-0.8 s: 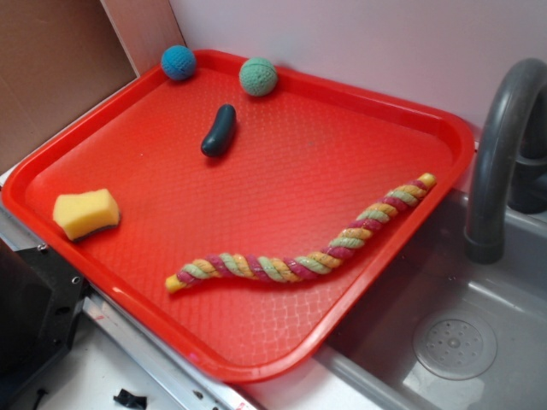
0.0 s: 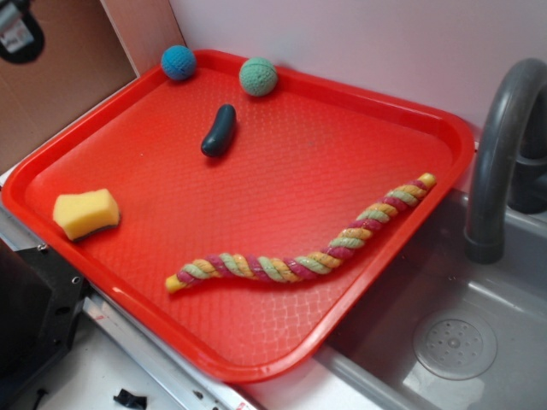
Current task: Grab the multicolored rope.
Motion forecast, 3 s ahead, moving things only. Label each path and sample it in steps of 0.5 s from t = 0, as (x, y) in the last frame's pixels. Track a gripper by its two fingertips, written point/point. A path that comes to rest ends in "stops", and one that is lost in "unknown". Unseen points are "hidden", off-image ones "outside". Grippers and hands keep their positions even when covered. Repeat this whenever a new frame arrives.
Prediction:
multicolored twisted rope: (313, 260) (313, 260) (313, 260) (313, 260) (310, 255) (294, 226) (255, 152)
robot's right gripper: (17, 3)/(39, 34) (131, 64)/(122, 117) (226, 152)/(220, 208) (274, 229)/(259, 291) (278, 248)/(267, 296) (261, 241)/(257, 268) (159, 92)/(169, 106)

